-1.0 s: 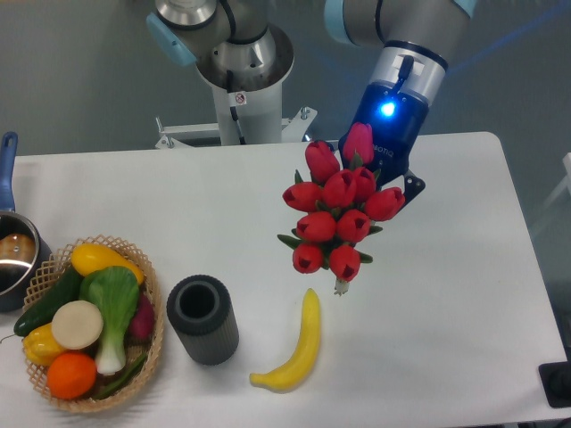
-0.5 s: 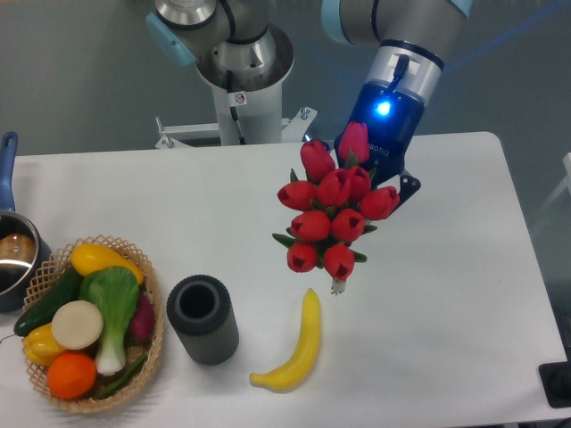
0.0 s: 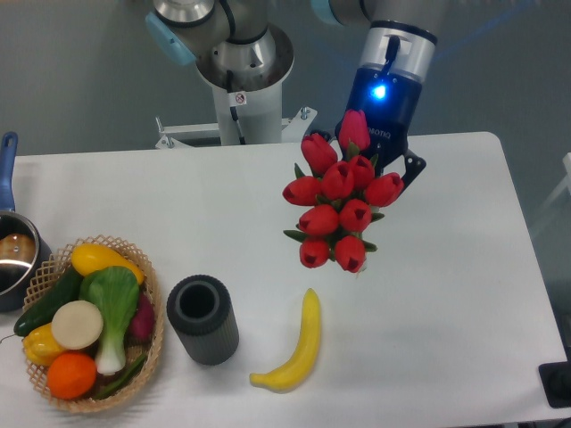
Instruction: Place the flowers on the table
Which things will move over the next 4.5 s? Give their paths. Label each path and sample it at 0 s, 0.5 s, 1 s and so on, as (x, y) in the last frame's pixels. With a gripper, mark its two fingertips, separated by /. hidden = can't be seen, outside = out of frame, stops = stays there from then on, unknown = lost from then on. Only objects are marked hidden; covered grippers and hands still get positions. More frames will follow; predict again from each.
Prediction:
red tulip bouquet: (341, 198) (349, 217) (371, 215) (393, 222) (410, 236) (402, 260) (398, 274) (410, 285) (421, 282) (426, 281)
gripper: (361, 228)/(331, 219) (372, 224)/(344, 219) (392, 193)/(368, 190) (409, 197)/(385, 195) (420, 212)/(397, 209) (416, 234)/(393, 231) (410, 255)/(387, 250) (425, 259)/(382, 250) (442, 248)/(393, 239) (499, 220)/(445, 207)

